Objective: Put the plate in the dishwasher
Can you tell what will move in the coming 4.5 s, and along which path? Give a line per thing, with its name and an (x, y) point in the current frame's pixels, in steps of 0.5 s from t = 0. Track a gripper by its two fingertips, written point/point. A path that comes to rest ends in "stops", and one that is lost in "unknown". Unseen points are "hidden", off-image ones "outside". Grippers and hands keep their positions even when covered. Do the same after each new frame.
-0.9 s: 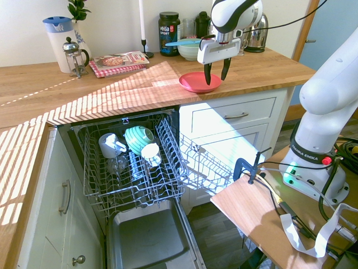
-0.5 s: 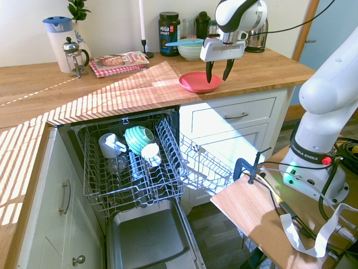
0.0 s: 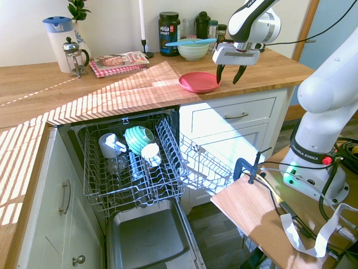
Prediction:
red plate: (200, 82) (200, 82) (200, 82) (198, 82) (194, 83) (176, 48) (120, 42) (118, 81) (125, 126) (129, 150)
robot gripper: (218, 83)/(234, 84) (205, 78)/(220, 79) (209, 79)/(220, 79) (209, 81)/(216, 79) (206, 78)/(209, 77) (185, 38)/(187, 36) (125, 22)/(125, 19) (114, 69)/(114, 68) (111, 126)/(112, 127) (110, 156)/(111, 158)

